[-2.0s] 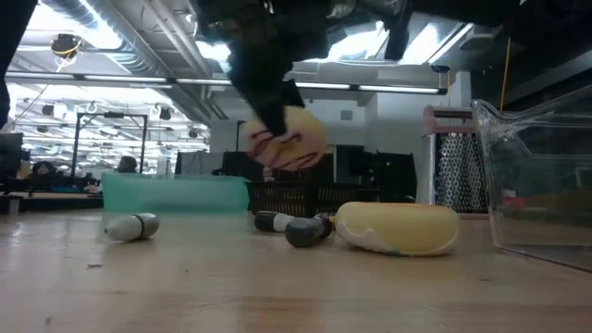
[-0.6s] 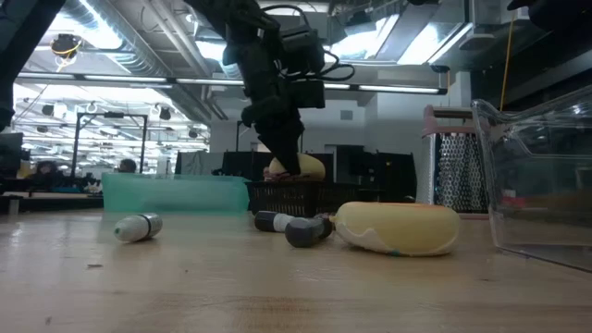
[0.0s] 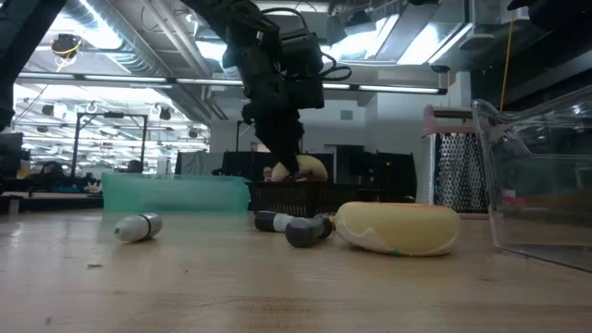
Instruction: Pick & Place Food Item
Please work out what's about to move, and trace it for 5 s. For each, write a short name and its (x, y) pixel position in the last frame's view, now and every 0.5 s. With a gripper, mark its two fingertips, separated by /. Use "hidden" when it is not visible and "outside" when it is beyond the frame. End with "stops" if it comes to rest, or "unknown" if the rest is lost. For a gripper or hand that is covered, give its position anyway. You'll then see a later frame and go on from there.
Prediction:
pink-iced toy donut with drizzle: (300, 172) (298, 174) (295, 174) (301, 155) (293, 169) (293, 178) (293, 184) stops
robot's left gripper: (299, 176)/(295, 175) (294, 176)/(290, 177) (290, 177)/(290, 177) (295, 151)/(295, 151) (286, 169)/(286, 169) (290, 179)/(289, 179) (291, 178)/(287, 180) (300, 159)/(295, 153) (322, 54)/(319, 17) (338, 128)/(350, 99) (367, 168)/(385, 146)

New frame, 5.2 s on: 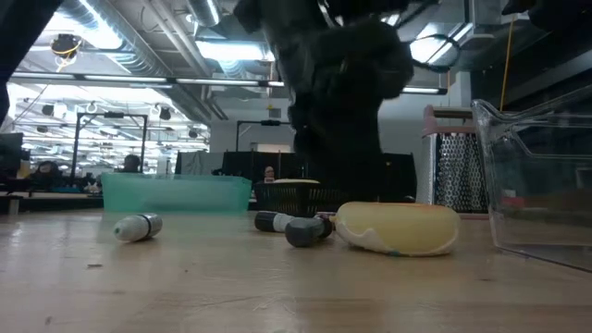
yellow toy donut with white icing: (397, 228) (409, 202) (429, 158) (375, 150) (352, 129) (344, 100) (331, 94) (307, 126) (288, 153) (292, 157) (296, 162)
robot's left gripper: (359, 203)/(377, 191) (362, 229)/(380, 224) (411, 161)/(412, 160) (371, 148)/(372, 147) (336, 141)/(336, 141) (341, 105)/(341, 104) (325, 63)/(325, 62) (286, 111)/(286, 110) (283, 160)/(284, 159) (286, 158)/(286, 158) (289, 170)/(289, 170)

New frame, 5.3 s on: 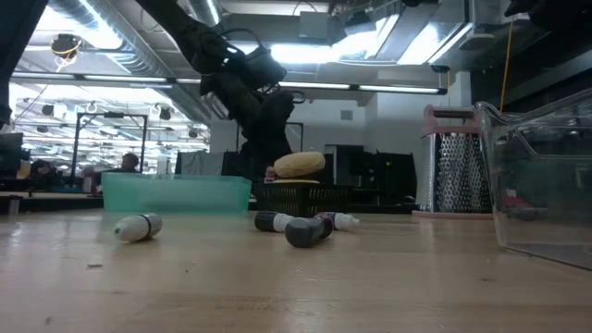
dark dropper bottle with white cap: (278, 222) (278, 222) (278, 222) (278, 222) (278, 222) (278, 222) (278, 222) (278, 222) (278, 222) (278, 222) (263, 222)
red dropper bottle with white cap: (337, 221) (337, 221) (337, 221) (337, 221) (337, 221) (337, 221) (337, 221) (337, 221) (336, 221) (331, 222) (276, 201)
robot's left gripper: (293, 167)/(294, 166) (288, 171)/(295, 165) (284, 64)/(290, 52) outside outside outside (146, 10)/outside (150, 59)/(147, 43) (150, 61)/(148, 44) (150, 65)/(148, 49) (150, 67)/(149, 51)
robot's right gripper: outside outside outside outside outside outside/(278, 10) (279, 69)/(303, 85) (337, 186)/(359, 192) (319, 201)/(338, 206) (318, 235)/(332, 239) (267, 208)/(272, 212)

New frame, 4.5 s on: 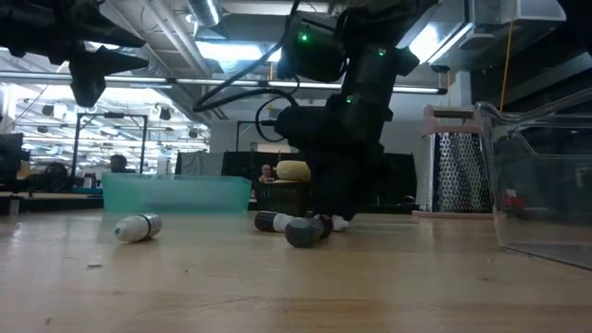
dark dropper bottle with white cap: (278, 222) (263, 222) (246, 221) stops
red dropper bottle with white cap: (331, 222) (276, 201) hidden hidden hidden hidden hidden hidden hidden hidden hidden
robot's left gripper: (150, 65)/(148, 49) (150, 67)/(149, 51) (150, 67)/(148, 51) (149, 63)/(147, 47) (149, 61)/(147, 45) (149, 60)/(147, 44) (150, 58)/(147, 42) (149, 56)/(145, 39) (148, 51)/(143, 34) stops
robot's right gripper: (318, 235)/(332, 239) (267, 208)/(272, 212) (193, 25)/(197, 33) outside outside outside outside (280, 16)/(315, 43) (278, 91)/(317, 110) (263, 154)/(307, 172) (276, 217)/(324, 231)

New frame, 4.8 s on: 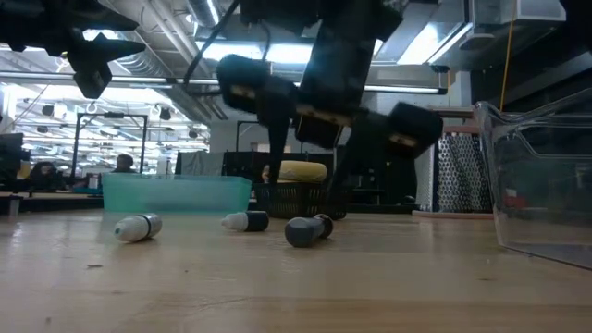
dark gray bottle: (308, 231) (304, 231) (253, 141) hidden hidden hidden hidden hidden hidden hidden hidden
robot's left gripper: (146, 49)/(141, 31) (145, 50)/(140, 32) (145, 50)/(140, 32) (145, 49)/(140, 31) (145, 48)/(140, 30) (145, 55)/(140, 38) (149, 56)/(145, 30) (163, 86)/(164, 65) (217, 144)/(228, 127) (246, 198)/(266, 190) (235, 223)/(253, 217)
robot's right gripper: (270, 191)/(317, 207) (287, 244)/(321, 252) (245, 190)/(245, 191) outside outside outside outside outside/(472, 21) outside/(417, 14) outside/(408, 25) outside/(406, 21)

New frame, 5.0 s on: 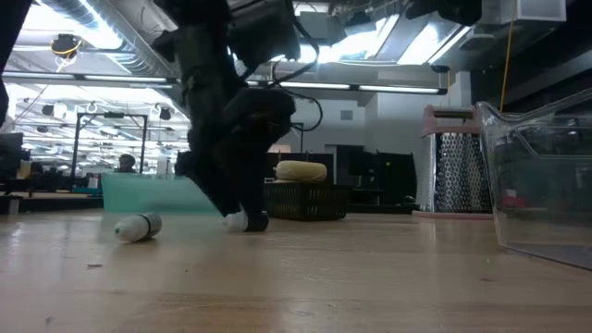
dark dropper bottle with white cap: (246, 221) (249, 220) (251, 220) hidden hidden hidden hidden (588, 245) stops
robot's left gripper: (235, 223)/(253, 217) (225, 246)/(238, 244) (305, 194)/(312, 188) outside outside outside outside outside outside outside (143, 85)/(107, 72)
robot's right gripper: outside/(406, 21) outside/(400, 20) outside outside outside outside outside outside outside outside outside

